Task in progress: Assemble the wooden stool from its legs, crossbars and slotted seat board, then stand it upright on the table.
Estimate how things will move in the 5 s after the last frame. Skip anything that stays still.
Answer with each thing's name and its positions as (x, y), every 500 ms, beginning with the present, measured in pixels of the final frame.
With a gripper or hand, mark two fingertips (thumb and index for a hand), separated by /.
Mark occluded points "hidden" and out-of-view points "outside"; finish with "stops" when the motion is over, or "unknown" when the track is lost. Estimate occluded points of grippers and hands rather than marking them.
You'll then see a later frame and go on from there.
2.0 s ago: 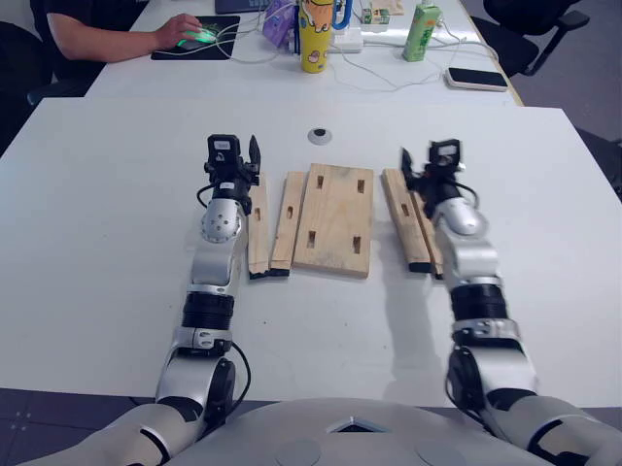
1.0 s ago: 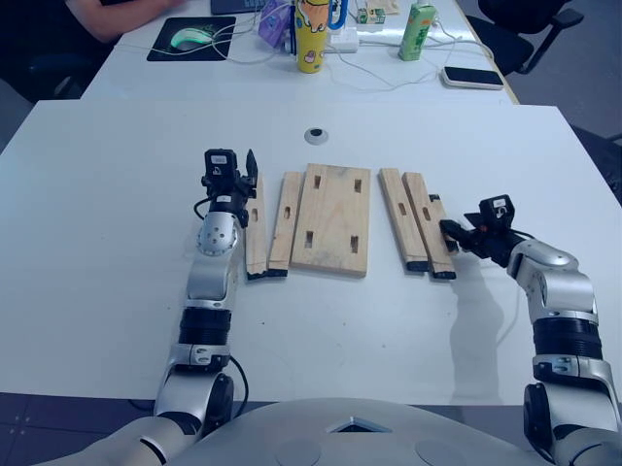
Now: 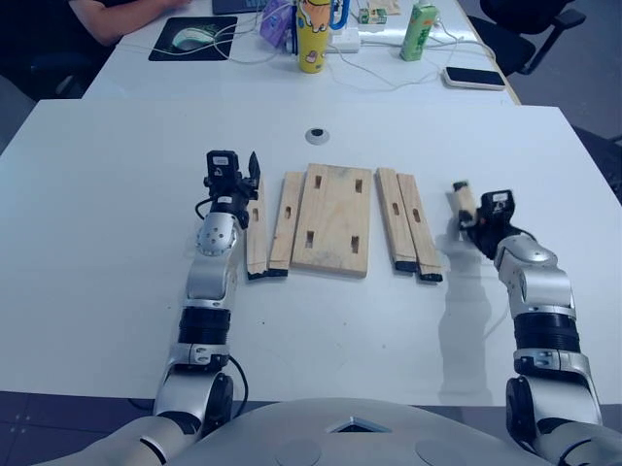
short wooden crossbar: (466, 205) (382, 181) (344, 174) (340, 176) (302, 170) (270, 184) (269, 192) (275, 187) (274, 186) (268, 185) (260, 183)
long wooden leg: (256, 224) (256, 224) (256, 224) (256, 224) (256, 224) (256, 224) (256, 224) (253, 224) (247, 225) stops
long wooden leg: (286, 223) (286, 223) (286, 223) (286, 223) (286, 223) (286, 223) (286, 223) (283, 223) (276, 221) (270, 219) (266, 217)
left gripper: (225, 152)/(254, 150) (303, 141)/(317, 146) (331, 139)/(341, 144) (329, 140)/(340, 144) (281, 130)/(293, 134) (243, 145)/(253, 149) (243, 157)/(252, 160) (267, 153)/(276, 156) (272, 155)/(281, 159) (260, 159)/(272, 160) (241, 163)/(258, 161)
right gripper: (461, 216)/(478, 209) (378, 194)/(395, 184) (340, 189)/(356, 177) (336, 190)/(352, 177) (349, 199)/(366, 187) (361, 199)/(377, 188) (356, 196)/(372, 186) (348, 202)/(363, 192) (347, 207)/(362, 197) stops

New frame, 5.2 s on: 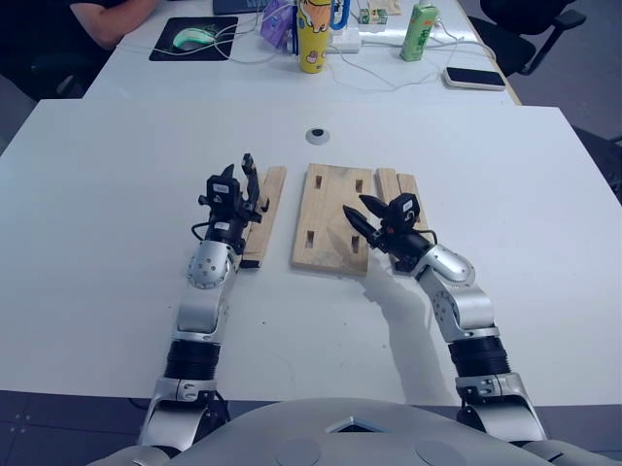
short wooden crossbar: (257, 183) (258, 183) (259, 183) (261, 183) (263, 183) (263, 183) (284, 195) (312, 211) stops
left gripper: (233, 164)/(253, 161) (232, 116)/(246, 112) (236, 75)/(247, 71) (243, 34)/(255, 31) (260, 71)/(270, 69) (256, 52)/(266, 50) (250, 59)/(260, 57) (248, 114)/(257, 112) (245, 157)/(262, 156) (254, 209)/(278, 210) (257, 223)/(279, 224)
right gripper: (343, 206)/(359, 195) (340, 208)/(355, 198) (337, 209)/(352, 199) (334, 208)/(350, 198) (332, 207)/(348, 197) (328, 209)/(344, 198) (324, 208)/(340, 197) (322, 205)/(338, 195) (360, 179)/(378, 172) (381, 164)/(400, 160) (379, 167)/(398, 163)

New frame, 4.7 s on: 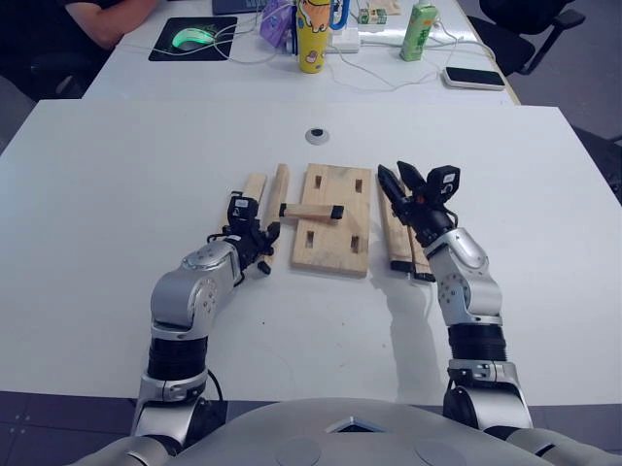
slotted wooden seat board: (332, 218) (332, 218) (332, 218) (332, 218) (332, 218) (332, 218) (332, 218) (332, 218) (329, 208) (325, 198) (327, 190)
short wooden crossbar: (311, 211) (313, 204) (322, 179) (331, 182) (340, 185) (345, 186) (341, 183) (343, 185) (367, 162) (390, 139) (400, 133)
long wooden leg: (273, 217) (275, 211) (285, 184) (304, 189) (323, 193) (333, 196) (332, 195) (347, 195) (375, 174) (404, 153) (425, 147)
left gripper: (255, 220)/(279, 222) (259, 218)/(280, 220) (267, 199)/(285, 199) (283, 206)/(298, 206) (298, 213)/(311, 213) (307, 217)/(318, 217) (306, 218)/(317, 217) (271, 182)/(285, 182) (296, 196)/(307, 204) (321, 211)/(330, 226) (343, 214)/(351, 236)
right gripper: (379, 165)/(398, 161) (381, 167)/(400, 164) (388, 161)/(408, 161) (379, 150)/(394, 154) (371, 139)/(381, 148) (358, 136)/(351, 149) (356, 141)/(355, 149) (369, 147)/(372, 156) (400, 128)/(405, 137) (430, 110)/(439, 118) (451, 108)/(462, 115)

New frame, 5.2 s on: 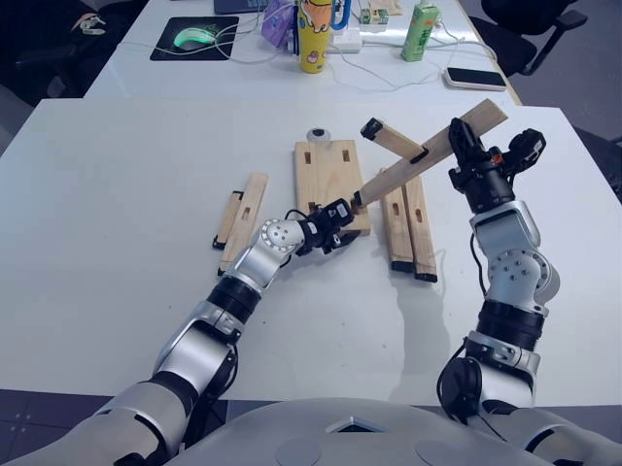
slotted wooden seat board: (331, 187) (332, 185) (333, 185) (333, 186) (333, 186) (333, 186) (331, 183) (331, 181) (328, 180) (316, 179) (316, 183)
short wooden crossbar: (395, 142) (383, 148) (361, 160) (350, 165) (348, 168) (347, 169) (344, 167) (345, 168) (337, 162) (322, 162) (322, 167)
long wooden leg: (431, 153) (425, 159) (411, 154) (402, 156) (399, 158) (397, 158) (395, 155) (395, 155) (386, 152) (371, 150) (371, 154)
left gripper: (351, 209)/(361, 232) (357, 211)/(370, 232) (333, 205)/(345, 225) (314, 222)/(327, 240) (321, 219)/(332, 235) (325, 216)/(335, 233) (325, 213)/(334, 229) (324, 211)/(333, 227) (317, 208)/(327, 224) (304, 208)/(314, 225) (301, 214)/(312, 234)
right gripper: (454, 118)/(466, 125) (445, 125)/(462, 132) (422, 120)/(446, 130) (405, 126)/(430, 133) (391, 147)/(416, 150) (393, 146)/(421, 147) outside (415, 31)/(426, 31) (507, 149)/(516, 147) (389, 227)/(411, 225) (382, 229)/(405, 226)

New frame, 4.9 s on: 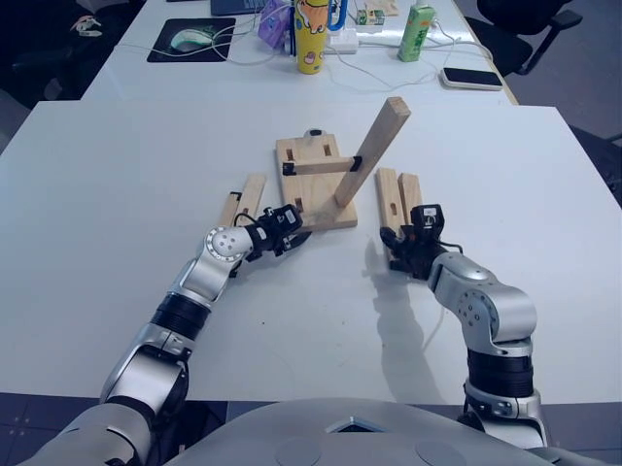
long wooden leg: (394, 218) (393, 218) (392, 218) (392, 217) (387, 217) (427, 150) (463, 71) (400, 81) (336, 158) (322, 221) (319, 243)
left gripper: (300, 214)/(312, 233) (301, 215)/(311, 236) (302, 216)/(311, 237) (302, 217)/(312, 239) (303, 217)/(313, 239) (303, 217)/(313, 239) (300, 222)/(312, 244) (300, 225)/(312, 247) (301, 219)/(310, 241) (299, 203)/(301, 222) (295, 195)/(294, 204)
right gripper: (382, 229)/(405, 226) (383, 230)/(404, 227) (382, 228)/(405, 226) (382, 226)/(405, 224) (379, 230)/(401, 227) (413, 168)/(438, 174) (450, 86)/(470, 94) (405, 127)/(423, 131) (360, 217)/(373, 206) (352, 266)/(359, 244) (347, 280)/(353, 257)

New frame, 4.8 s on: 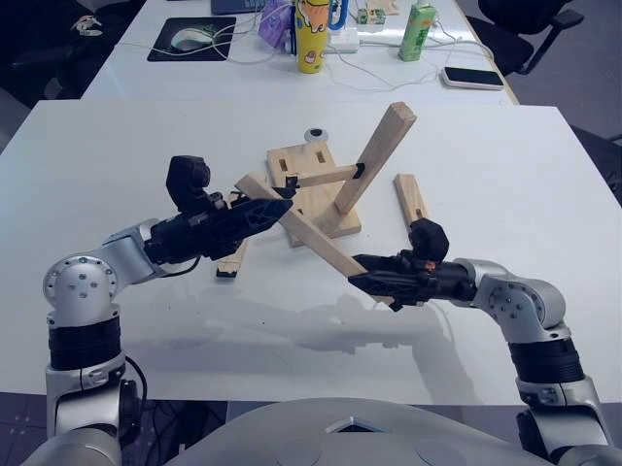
long wooden leg: (319, 242) (319, 245) (312, 256) (238, 183) (194, 132) (238, 159) (256, 172) (261, 177) (267, 179) (274, 175) (282, 178)
left gripper: (296, 191)/(294, 203) (294, 200)/(294, 207) (290, 209)/(292, 216) (213, 141)/(224, 151) (172, 95)/(188, 110) (228, 124)/(240, 145) (252, 140)/(262, 163) (259, 147)/(268, 172) (266, 150)/(275, 176) (276, 145)/(284, 169) (285, 149)/(293, 171)
right gripper: (347, 280)/(353, 256) (347, 282)/(353, 257) (353, 259)/(342, 242) (329, 245)/(337, 226) (312, 226)/(333, 208) (317, 211)/(333, 207) (316, 215)/(332, 216) (315, 215)/(331, 215) (314, 214)/(331, 214) (314, 212)/(330, 212) (312, 219)/(329, 216)
person's hand: (92, 16)/(101, 23) (92, 16)/(101, 23) (92, 16)/(101, 23) (93, 15)/(102, 23) (93, 15)/(102, 23) (93, 15)/(102, 24) (93, 16)/(102, 24) (95, 17)/(104, 25) (97, 18)/(106, 26) (100, 19)/(109, 27) (106, 31)/(115, 38)

